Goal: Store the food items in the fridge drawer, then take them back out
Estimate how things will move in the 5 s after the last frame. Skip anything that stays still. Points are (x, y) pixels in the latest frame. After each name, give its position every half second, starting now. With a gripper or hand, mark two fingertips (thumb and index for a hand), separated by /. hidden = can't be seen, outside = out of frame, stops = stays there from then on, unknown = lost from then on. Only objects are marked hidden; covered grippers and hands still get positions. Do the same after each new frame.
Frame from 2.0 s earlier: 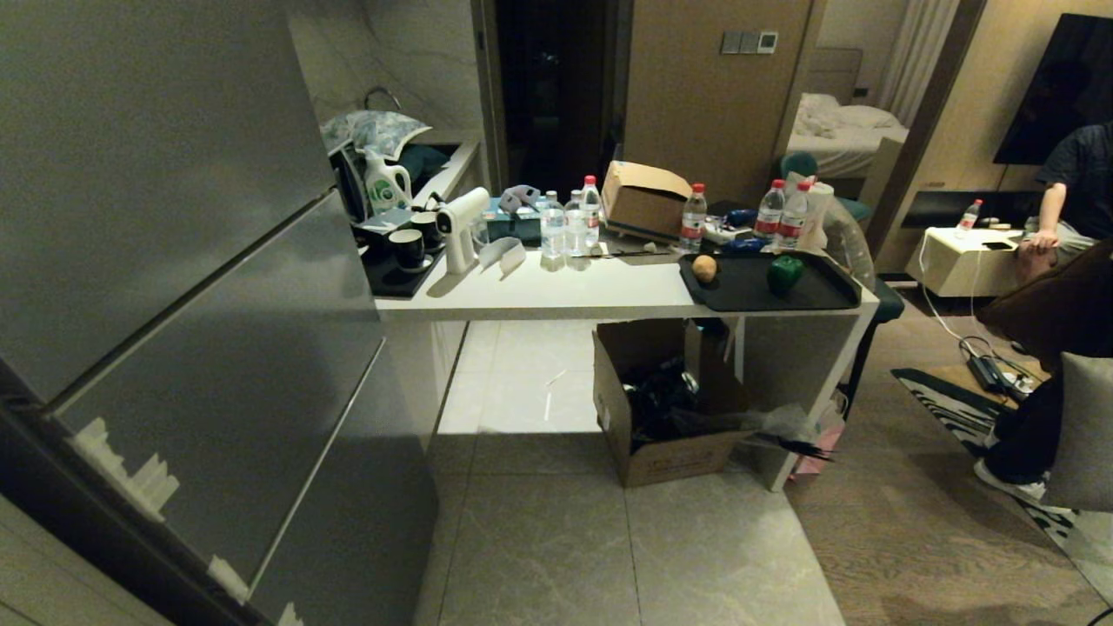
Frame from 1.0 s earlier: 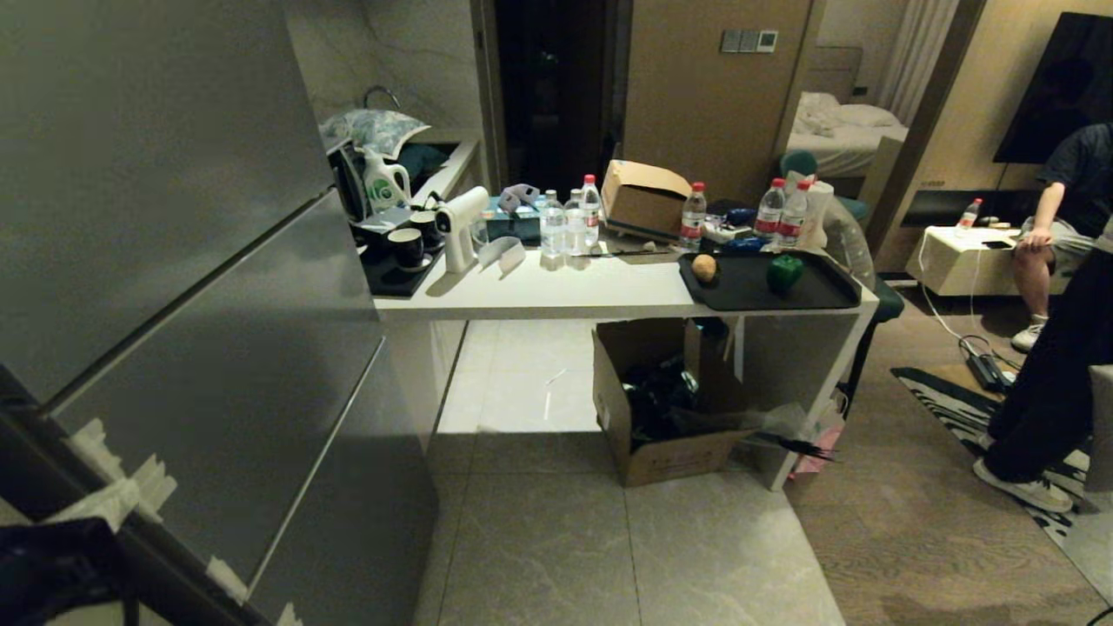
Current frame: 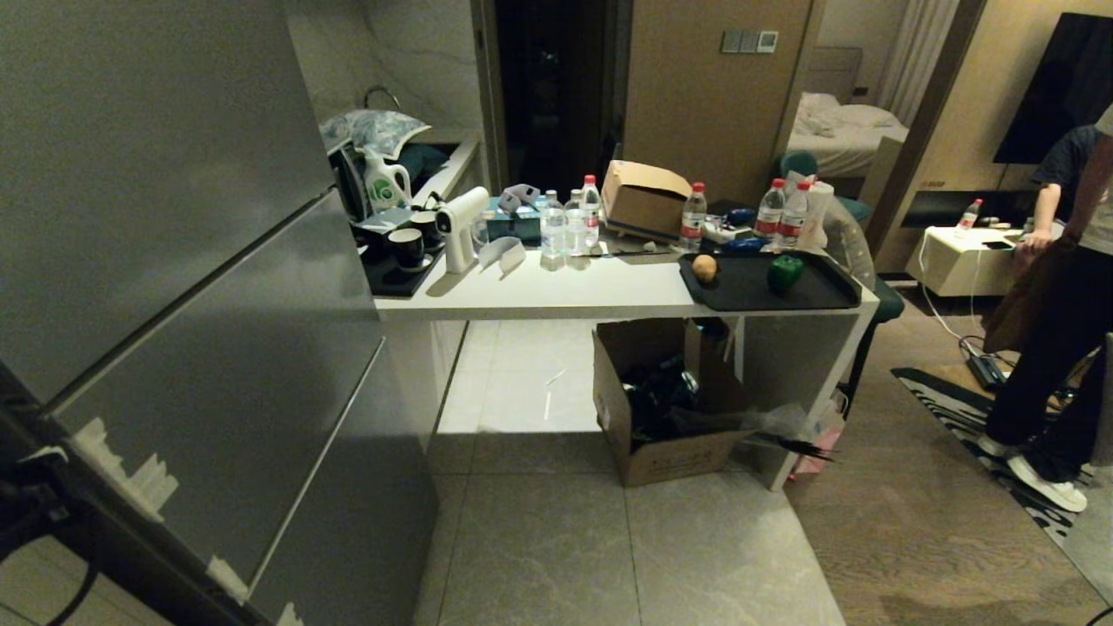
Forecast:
left gripper: (0, 456)/(63, 456) (0, 456)/(63, 460) (0, 456)/(60, 461) (0, 452)/(62, 457) (0, 444)/(79, 451) (0, 448)/(92, 460) (0, 452)/(102, 468) (0, 458)/(95, 475) (2, 466)/(80, 486) (11, 453)/(106, 468) (20, 440)/(132, 451)
hand on the right: (1049, 242)/(1038, 249) (1047, 239)/(1037, 246) (1048, 240)/(1038, 247) (1049, 240)/(1038, 247) (1049, 240)/(1038, 247) (1049, 241)/(1038, 248) (1050, 242)/(1040, 249) (1054, 242)/(1043, 249) (1058, 242)/(1047, 249) (1071, 242)/(1061, 250) (1085, 242)/(1075, 252)

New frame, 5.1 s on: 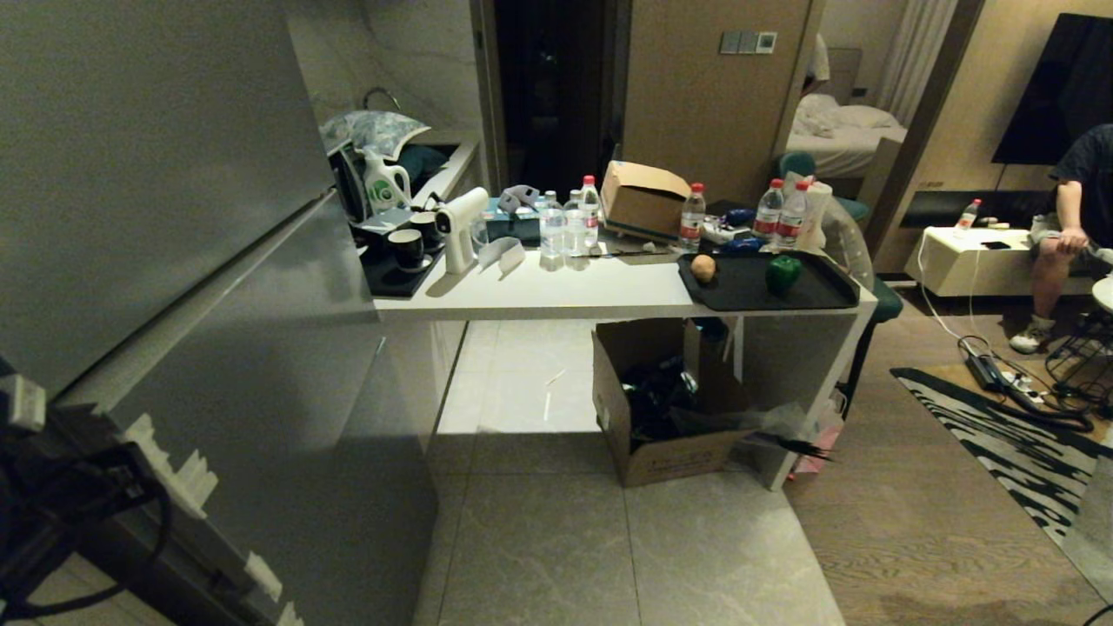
left gripper: (21, 438)/(136, 449) (45, 441)/(163, 454) (70, 445)/(191, 460) (113, 446)/(238, 460) (87, 442)/(203, 455) (23, 437)/(123, 445) (0, 435)/(96, 440) (0, 440)/(87, 447) (0, 451)/(66, 459) (0, 438)/(89, 444) (29, 436)/(133, 445)

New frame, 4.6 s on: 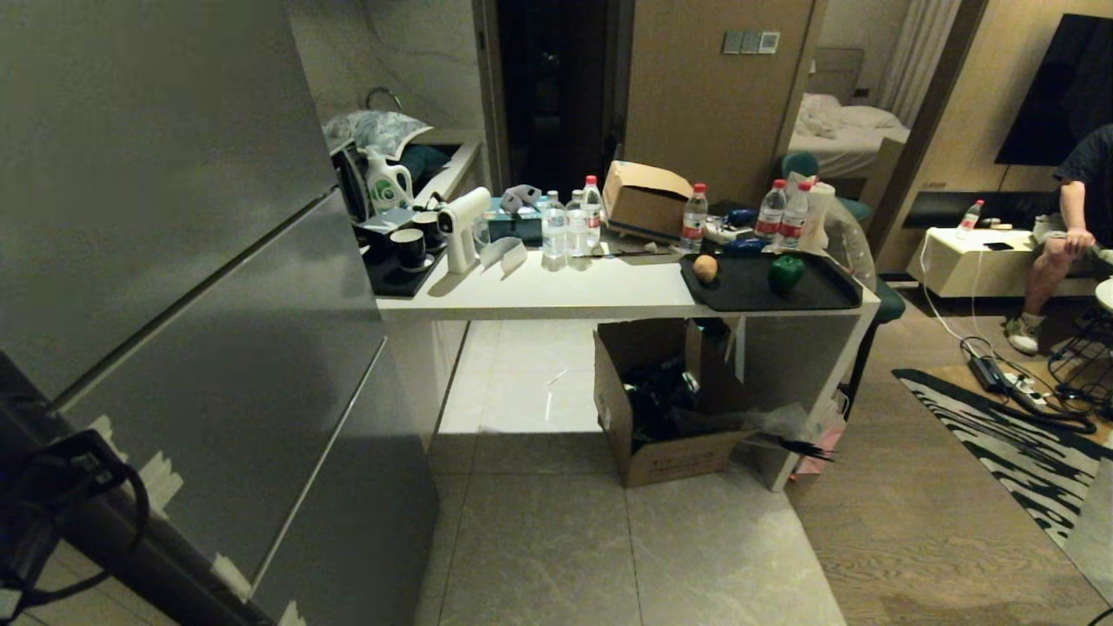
gray fridge door: (249, 379) (259, 376) (269, 373) (309, 361) (369, 342) (429, 323) (449, 297) (467, 270) stops
left gripper: (0, 435)/(96, 440) (36, 437)/(142, 446) (72, 439)/(188, 453) (106, 441)/(224, 456) (138, 443)/(252, 456) (170, 445)/(280, 456) (92, 501)/(178, 495) (6, 561)/(66, 536) outside outside outside

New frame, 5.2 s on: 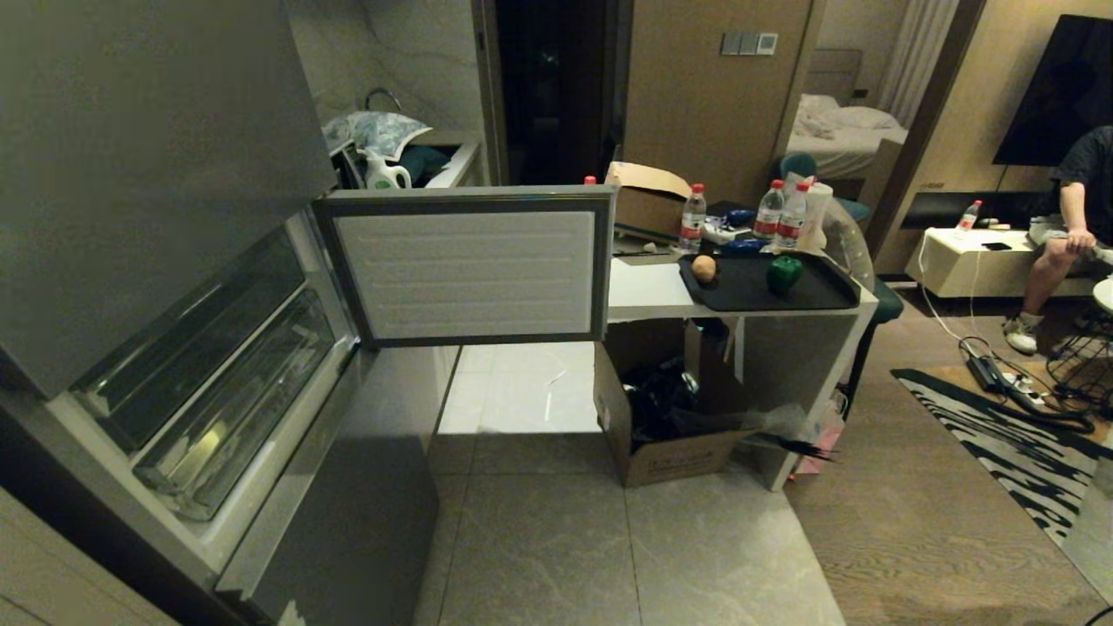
gray fridge door: (468, 264) (465, 269) (458, 283) (450, 297) (450, 297) (452, 297) (573, 291) (746, 303) (900, 337) (989, 361) (995, 358)

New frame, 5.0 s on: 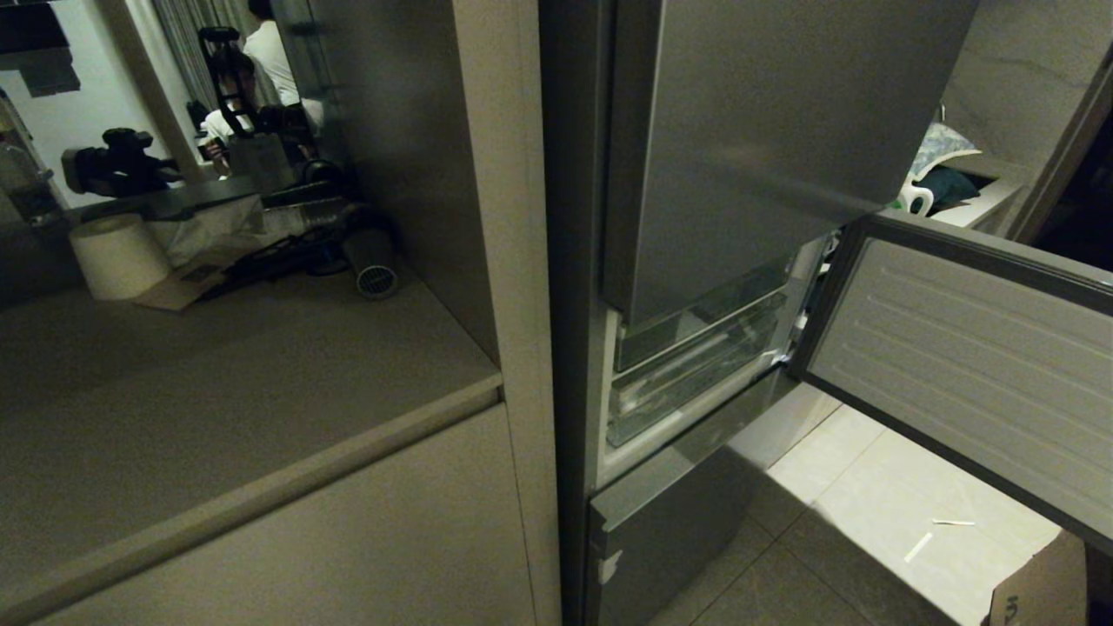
gray fridge door: (995, 358) (997, 354) (1001, 345) (1005, 333) (1013, 312) (1019, 291) (1025, 271) (1030, 254) stops

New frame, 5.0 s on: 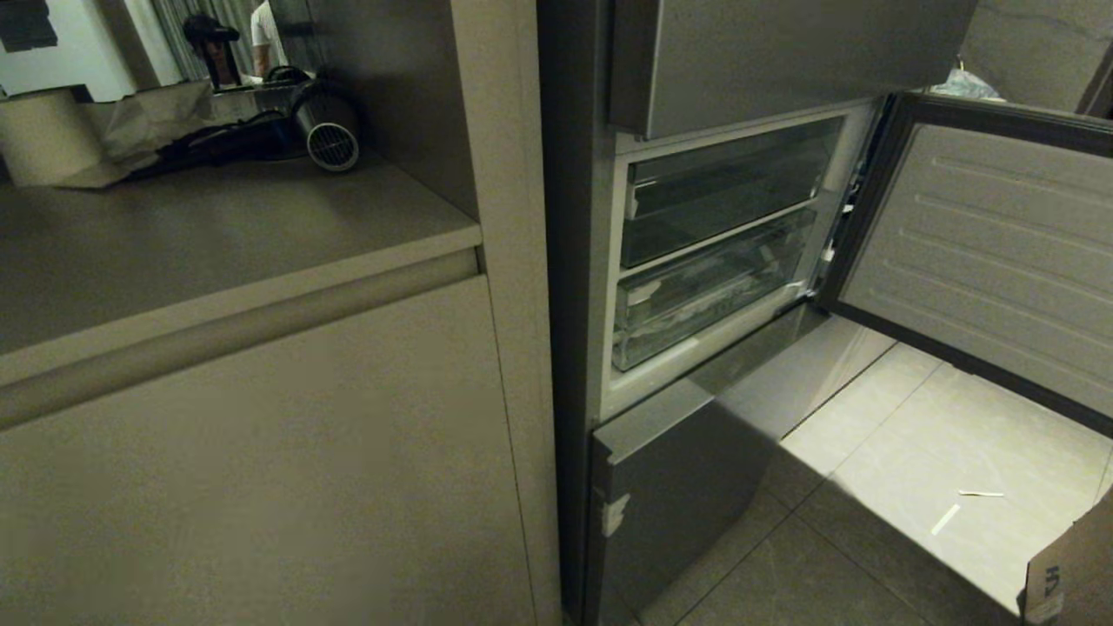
right gripper: outside (1069, 498)/(1093, 502) (930, 373)/(1000, 370) (883, 337)/(956, 334) (850, 315)/(919, 311) (832, 295)/(896, 291) (824, 277)/(883, 272) (809, 265)/(866, 259) (777, 261)/(836, 252) (739, 262)/(804, 253) (731, 264)/(796, 256)

